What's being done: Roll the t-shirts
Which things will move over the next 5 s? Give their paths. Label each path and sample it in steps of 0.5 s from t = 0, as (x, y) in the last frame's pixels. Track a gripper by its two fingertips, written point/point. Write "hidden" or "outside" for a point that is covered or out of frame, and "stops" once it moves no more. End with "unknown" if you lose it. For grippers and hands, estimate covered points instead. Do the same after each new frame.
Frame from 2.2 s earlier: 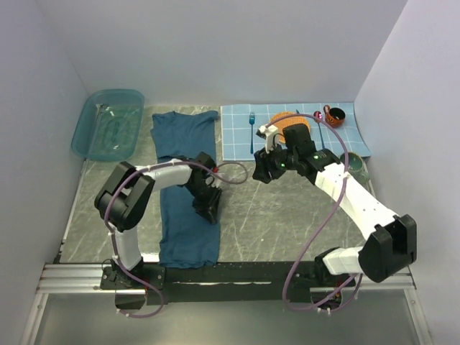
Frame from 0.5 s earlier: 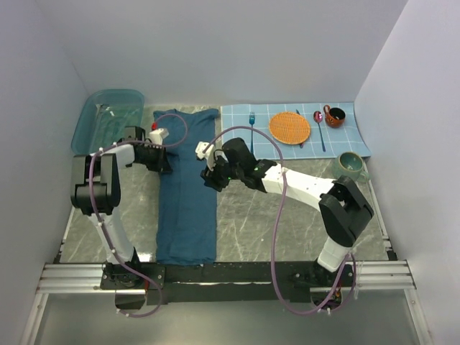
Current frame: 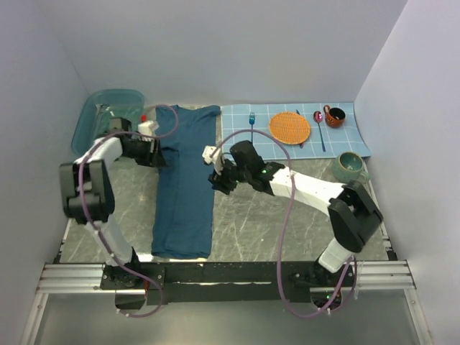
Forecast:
robot's left gripper: (159, 164)/(168, 166) (138, 210)/(147, 207) (141, 235)/(146, 235) (145, 238)/(151, 239) (146, 240)/(155, 241) (147, 239)/(154, 241) (142, 185)/(146, 202) (162, 226)/(161, 243) (169, 230)/(167, 247) (154, 205)/(153, 223) (156, 194)/(161, 205)
robot's right gripper: (212, 188)/(216, 177) (217, 240)/(214, 227) (209, 249)/(204, 238) (209, 255)/(203, 246) (208, 259)/(202, 252) (204, 253)/(204, 253) (202, 220)/(202, 220) (207, 221)/(207, 221) (206, 218)/(206, 218) (203, 213)/(203, 213) (204, 213)/(204, 213)

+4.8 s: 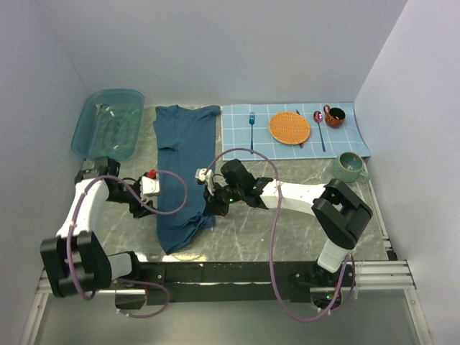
blue t-shirt: (185, 172) (186, 174) (191, 178) (193, 179) (193, 179) (193, 179) (193, 179) (193, 179) (193, 179) stops
robot's left gripper: (158, 195)/(160, 211) (171, 186)/(174, 187) (197, 198)/(198, 198) (176, 175)/(179, 189) (183, 245)/(177, 263) (182, 251)/(176, 262) (183, 253)/(176, 263) (187, 253)/(180, 260) (187, 254)/(182, 258) (191, 246)/(191, 246) (187, 245)/(187, 245)
robot's right gripper: (203, 213)/(203, 213) (211, 224)/(211, 224) (220, 235)/(220, 235) (223, 233)/(223, 233) (224, 231)/(224, 231) (222, 231)/(222, 231) (221, 231)/(221, 231) (221, 231)/(221, 231) (221, 232)/(221, 232) (224, 236)/(224, 236) (231, 233)/(231, 233)

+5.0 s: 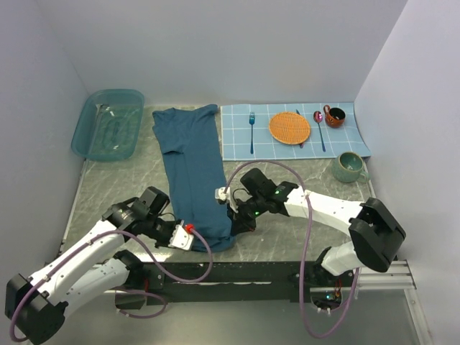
blue t-shirt: (194, 175) (194, 171) (193, 168) (193, 168) (193, 168) (193, 168) (193, 168) (193, 168) (193, 168) (193, 164) (194, 164)
robot's left gripper: (187, 245)/(187, 245) (184, 235)/(184, 235) (180, 228)/(180, 228) (174, 219)/(175, 221) (166, 185)/(176, 197) (186, 198)/(186, 198) (182, 190)/(182, 190) (200, 204)/(200, 204) (202, 202)/(202, 202) (195, 209)/(195, 209) (203, 198)/(203, 198)
robot's right gripper: (231, 233)/(231, 233) (230, 227)/(230, 227) (225, 215)/(225, 215) (221, 203)/(221, 203) (225, 190)/(229, 183) (222, 203)/(222, 201) (215, 212)/(215, 212) (214, 195)/(214, 195) (224, 187)/(224, 186) (230, 190)/(231, 189) (230, 211)/(230, 201)

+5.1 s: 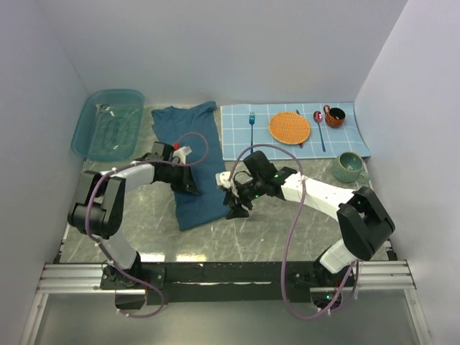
robot's left gripper: (198, 193)/(200, 192) (171, 174)/(180, 177) (171, 179)/(179, 189) (191, 211)/(193, 228) (192, 215)/(193, 229) (189, 217)/(189, 217) (188, 214)/(188, 214) (186, 209)/(186, 209) (185, 203)/(186, 204) (183, 200)/(184, 201) (180, 183)/(185, 200)
robot's right gripper: (226, 218)/(224, 205) (229, 222)/(222, 208) (227, 219)/(222, 209) (222, 206)/(222, 206) (224, 211)/(224, 210) (226, 215)/(226, 214) (230, 207)/(230, 207) (226, 202)/(226, 201) (224, 197)/(224, 197) (220, 193)/(221, 193) (218, 192)/(219, 192)

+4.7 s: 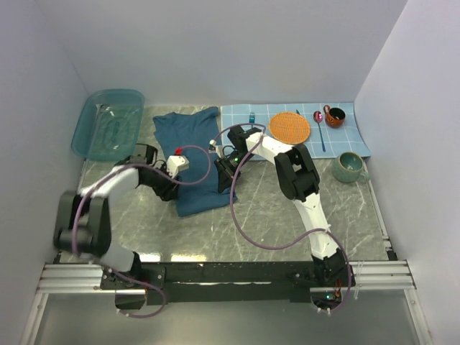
robot's left gripper: (174, 189)/(179, 197) (185, 200)/(187, 217) (187, 205)/(188, 213) (189, 208)/(189, 209) (189, 202)/(189, 203) (185, 201)/(185, 201) (182, 194)/(182, 201) (180, 188)/(184, 206) (185, 191)/(189, 209) (191, 199)/(193, 213) (193, 209)/(193, 212)
robot's right gripper: (219, 192)/(220, 192) (218, 192)/(219, 192) (215, 192)/(217, 192) (239, 186)/(249, 171) (228, 214)/(228, 190) (218, 204)/(216, 182) (211, 192)/(211, 192) (217, 198)/(217, 198) (216, 197)/(216, 197) (217, 198)/(217, 198) (221, 208)/(221, 208)

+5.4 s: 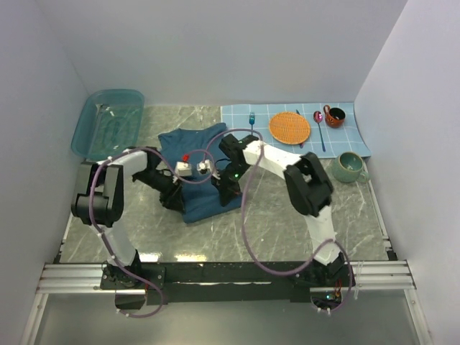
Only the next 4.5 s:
robot's left gripper: (185, 205)/(185, 212) (172, 181)/(177, 194) (195, 211)/(193, 227) (193, 210)/(192, 220) (195, 211)/(195, 211) (197, 204)/(197, 204) (190, 202)/(190, 202) (186, 201)/(187, 203) (181, 193)/(187, 212) (189, 205)/(190, 212)
robot's right gripper: (222, 205)/(222, 205) (220, 208)/(220, 208) (217, 206)/(217, 206) (217, 206)/(217, 206) (227, 194)/(231, 187) (232, 204)/(234, 182) (221, 201)/(219, 180) (216, 197)/(215, 196) stops

